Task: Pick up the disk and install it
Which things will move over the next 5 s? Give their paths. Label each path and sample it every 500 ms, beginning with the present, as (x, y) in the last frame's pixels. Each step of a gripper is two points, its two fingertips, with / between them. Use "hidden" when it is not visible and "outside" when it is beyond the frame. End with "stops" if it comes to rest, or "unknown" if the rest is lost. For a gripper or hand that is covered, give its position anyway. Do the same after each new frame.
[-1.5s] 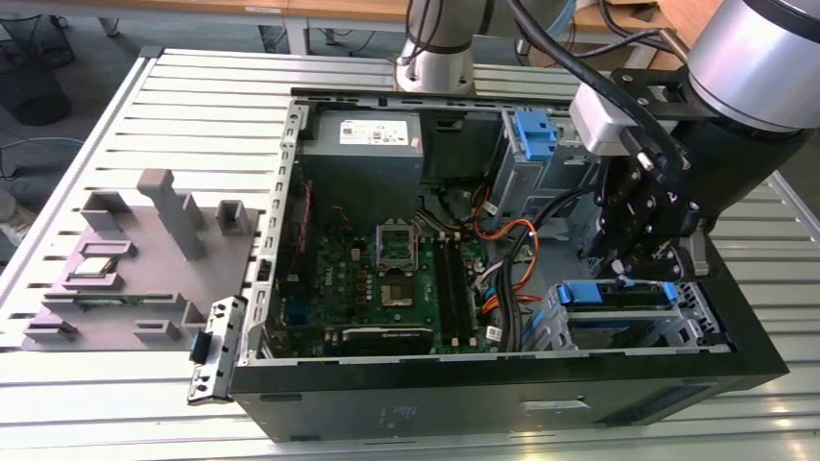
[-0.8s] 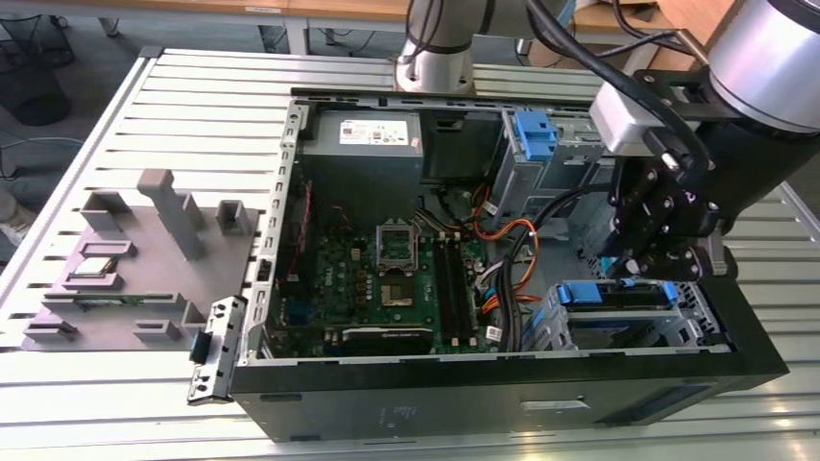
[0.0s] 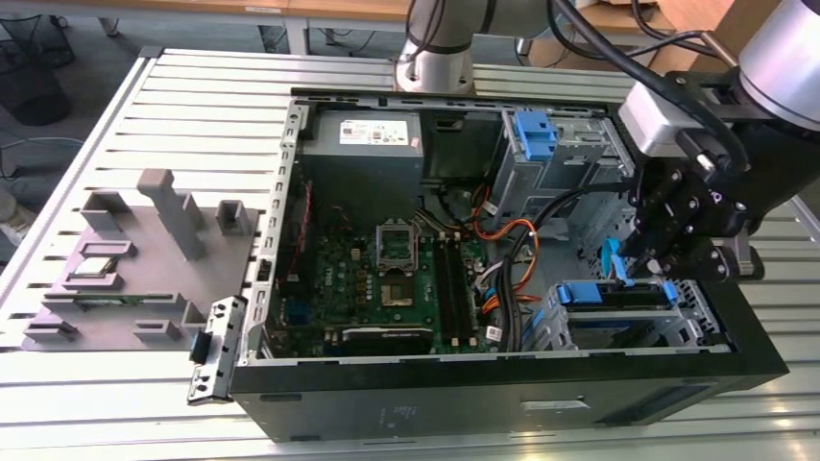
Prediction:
gripper: (635, 254)/(644, 273) (640, 254)/(649, 273) (642, 251)/(652, 270) (646, 247)/(655, 266) (648, 244)/(657, 264) (648, 244)/(657, 263) (651, 244)/(660, 263) (659, 244)/(669, 263) (670, 244)/(680, 263) (676, 243)/(687, 262) (677, 243)/(688, 262)

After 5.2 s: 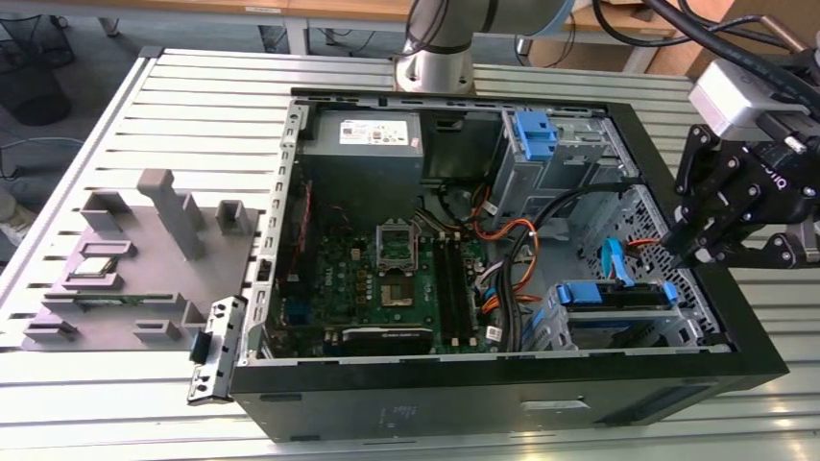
gripper: (677, 243)/(688, 262) (666, 243)/(676, 263) (663, 243)/(673, 262) (661, 242)/(671, 261) (658, 241)/(668, 260) (654, 239)/(664, 258) (654, 239)/(664, 258) (653, 236)/(662, 254) (656, 233)/(666, 251) (663, 232)/(673, 250) (670, 232)/(680, 250)

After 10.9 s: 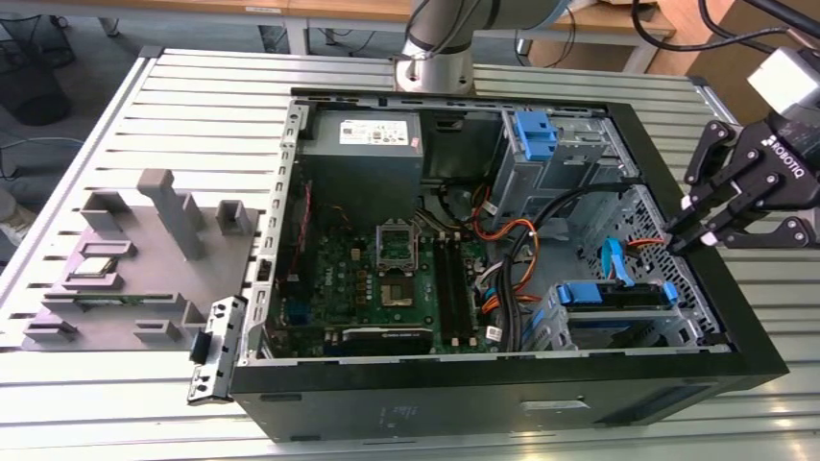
gripper: (679, 230)/(688, 247) (675, 230)/(685, 247) (675, 230)/(686, 247) (676, 231)/(685, 247) (678, 235)/(682, 242) (678, 235)/(682, 242) (678, 235)/(682, 242) (679, 235)/(683, 242) (680, 232)/(684, 239) (677, 232)/(681, 238) (667, 233)/(671, 240)

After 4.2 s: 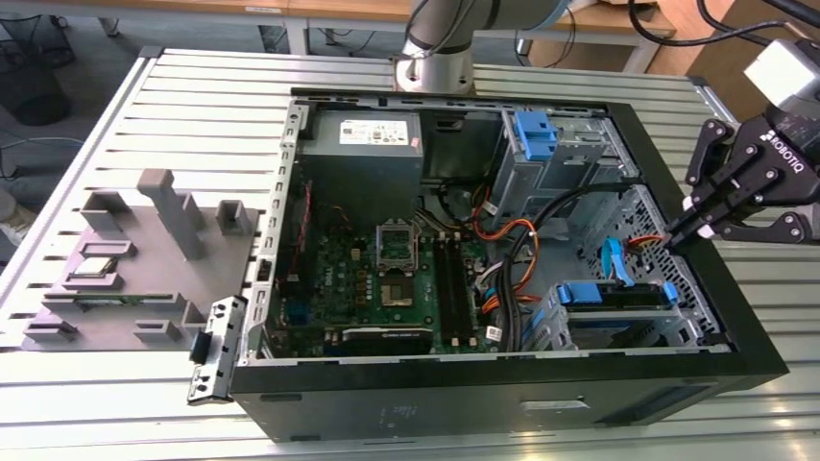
black SATA power connector with colored wires: (656, 242) (651, 242) (647, 242) (643, 242) (643, 242) (642, 242) (641, 243) (641, 245) (640, 249) (640, 254) (642, 259)
gripper: (680, 232)/(684, 239) (673, 232)/(677, 239) (664, 233)/(667, 240) (663, 233)/(667, 240) (664, 234)/(667, 239) (664, 234)/(667, 239) (661, 236)/(664, 242) (661, 240)/(664, 246) (660, 246)/(664, 252) (663, 252)/(666, 258) (665, 256)/(668, 262)

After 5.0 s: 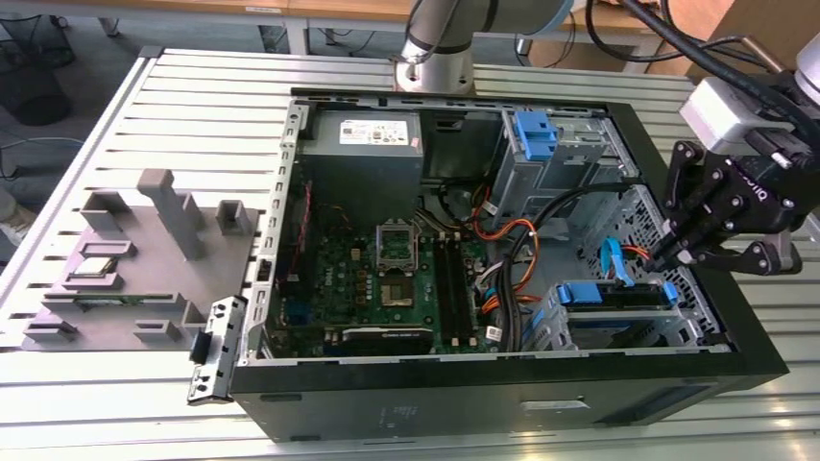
gripper: (665, 256)/(668, 262) (664, 258)/(668, 264) (663, 260)/(667, 266) (663, 262)/(666, 268) (662, 265)/(666, 271) (662, 268)/(665, 274) stops

